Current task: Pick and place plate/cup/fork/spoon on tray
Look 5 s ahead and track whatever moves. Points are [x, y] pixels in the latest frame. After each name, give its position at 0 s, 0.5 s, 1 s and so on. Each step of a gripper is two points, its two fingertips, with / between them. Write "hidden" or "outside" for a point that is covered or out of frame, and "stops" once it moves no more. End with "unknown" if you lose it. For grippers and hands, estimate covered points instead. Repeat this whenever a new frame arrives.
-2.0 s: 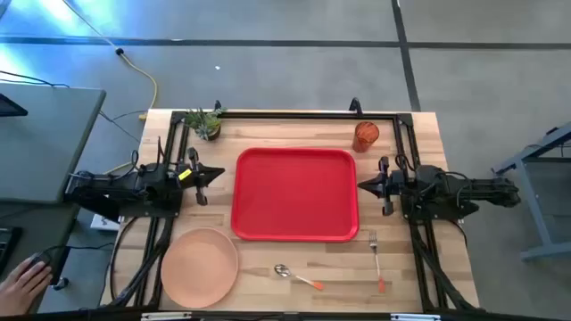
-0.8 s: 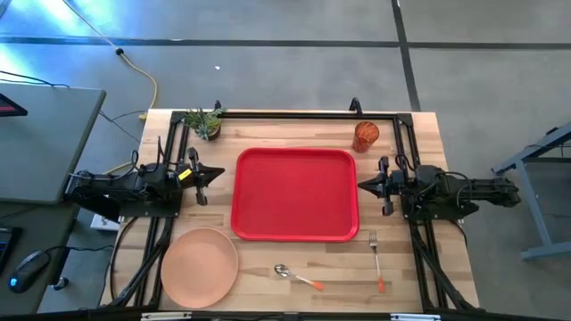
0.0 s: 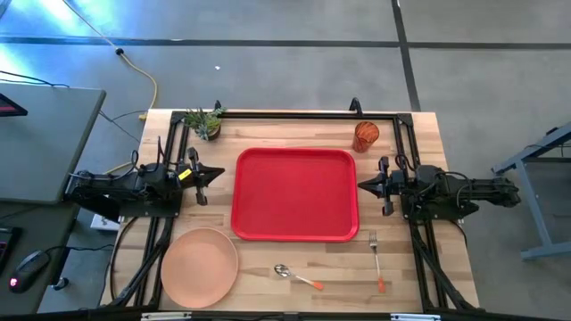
robot's left gripper: [224, 169]/[224, 170] [224, 169]/[224, 170] [223, 169]/[223, 169] [223, 168]/[223, 168] [212, 160]/[212, 160] [207, 152]/[207, 152] [225, 160]/[225, 160] [231, 156]/[231, 156] [237, 184]/[237, 184] [234, 191]/[234, 191] [230, 180]/[230, 180]
robot's right gripper: [358, 185]/[358, 185] [358, 185]/[358, 185] [358, 185]/[358, 185] [358, 184]/[358, 184] [364, 162]/[364, 162] [368, 149]/[368, 149] [380, 115]/[380, 115] [349, 131]/[349, 131] [298, 169]/[298, 168] [269, 204]/[271, 198] [236, 241]/[242, 231]

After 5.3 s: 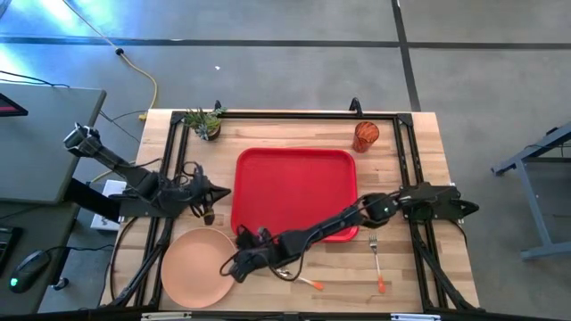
peach plate: [200, 267] [208, 279] [217, 291] [230, 271] [254, 221] [277, 186] [285, 188] [292, 189] [297, 190] stops
robot's left gripper: [230, 191]/[230, 191] [230, 199]/[230, 200] [231, 200]/[231, 200] [230, 202]/[230, 203] [226, 209]/[226, 209] [224, 213]/[224, 213] [224, 201]/[224, 201] [229, 203]/[229, 203] [230, 205]/[231, 205] [231, 205]/[231, 206] [236, 214]/[236, 214]
robot's right gripper: [231, 256]/[238, 248] [233, 259]/[241, 252] [234, 257]/[235, 256] [240, 242]/[240, 242] [273, 191]/[273, 191] [324, 150]/[324, 150] [325, 173]/[325, 173] [323, 178]/[324, 178] [322, 172]/[327, 171] [330, 175]/[333, 173] [293, 223]/[294, 219]

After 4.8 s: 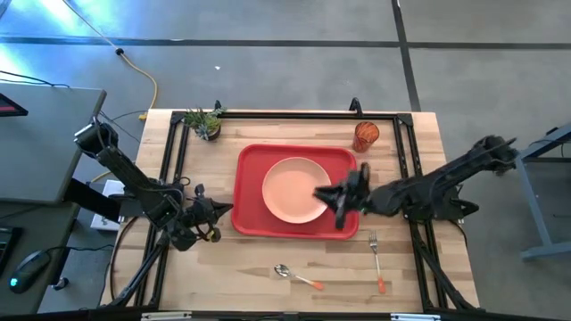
orange-handled fork: [377, 261] [377, 261] [377, 261] [377, 261] hidden hidden hidden [341, 193] stops
robot's left gripper: [233, 206]/[233, 206] [236, 217]/[236, 217] [237, 215]/[237, 215] [237, 216]/[237, 216] [237, 217]/[238, 218] [238, 214]/[238, 214] [238, 216]/[238, 216] [238, 220]/[238, 220] stops
robot's right gripper: [313, 194]/[314, 190] [317, 239]/[318, 238] [365, 243]/[370, 240] [372, 254]/[380, 250] [373, 252]/[374, 252] [361, 208]/[361, 208] [346, 179]/[346, 179] [338, 184]/[338, 184] [332, 184]/[336, 183] [328, 191]/[334, 189] [303, 241]/[306, 236]

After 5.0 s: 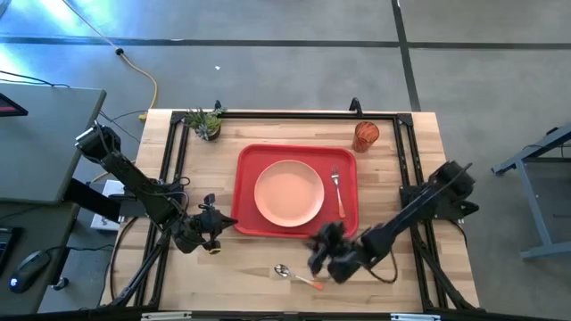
orange-handled spoon: [298, 276] [298, 276] [298, 276] [298, 276] [299, 275] [308, 273] [336, 229] [335, 198] [340, 195] [345, 191] [348, 189]
robot's right gripper: [303, 241]/[306, 236] [293, 270]/[295, 264] [296, 279]/[298, 273] [296, 280]/[299, 274] [302, 276]/[302, 276] [308, 270]/[308, 270] [336, 227]/[336, 227] [336, 198]/[336, 198] [334, 187]/[334, 187] [344, 187]/[344, 187] [347, 189]/[347, 189]

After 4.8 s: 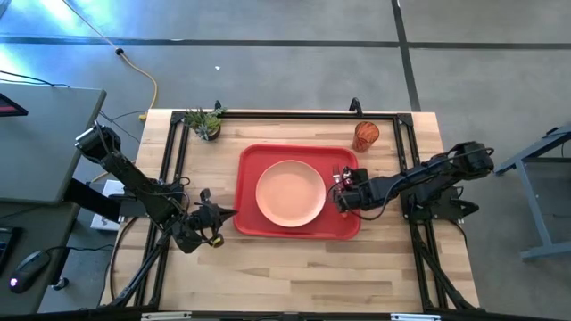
translucent red cup: [365, 137] [365, 137] [365, 137] [365, 137] [365, 137] [366, 136] [363, 124] [337, 122] [302, 129] [307, 129] [301, 140]
robot's left gripper: [237, 212]/[237, 212] [237, 212]/[237, 212] [237, 211]/[237, 212] [241, 200]/[241, 200] [244, 182]/[244, 182] [253, 168]/[253, 168] [253, 143]/[253, 143] [271, 119]/[275, 126] [281, 133]/[284, 143] [280, 128]/[286, 140] [283, 142]/[286, 158]
robot's right gripper: [347, 188]/[347, 188] [347, 187]/[347, 187] [340, 184]/[347, 183] [372, 130]/[379, 128] [371, 119]/[379, 117] [372, 133]/[379, 131] [367, 120]/[368, 120] [345, 108]/[345, 108] [309, 125]/[309, 125] [312, 128]/[312, 128] [306, 135]/[306, 135]

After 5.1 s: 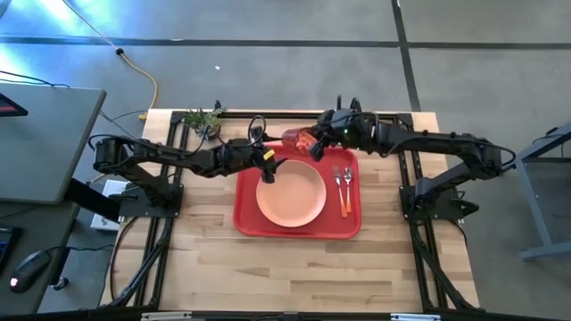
translucent red cup: [300, 142] [295, 144] [293, 145] [289, 149] [281, 150] [269, 145] [259, 146] [262, 147] [264, 150] stops
robot's left gripper: [283, 139]/[287, 157] [286, 130]/[293, 154] [290, 133]/[294, 157] [284, 137]/[288, 160] [285, 143]/[289, 165] [267, 135]/[276, 153] [256, 137]/[266, 154] [261, 141]/[271, 157] [261, 141]/[271, 157] [265, 145]/[273, 164] [265, 146]/[273, 164]
robot's right gripper: [306, 133]/[306, 133] [301, 135]/[301, 135] [296, 138]/[296, 138] [291, 141]/[291, 141] [291, 145]/[292, 144] [291, 135]/[294, 132] [290, 140]/[294, 137] [292, 142]/[295, 139] [293, 143]/[297, 140] [279, 151]/[282, 148] [262, 150]/[265, 146]

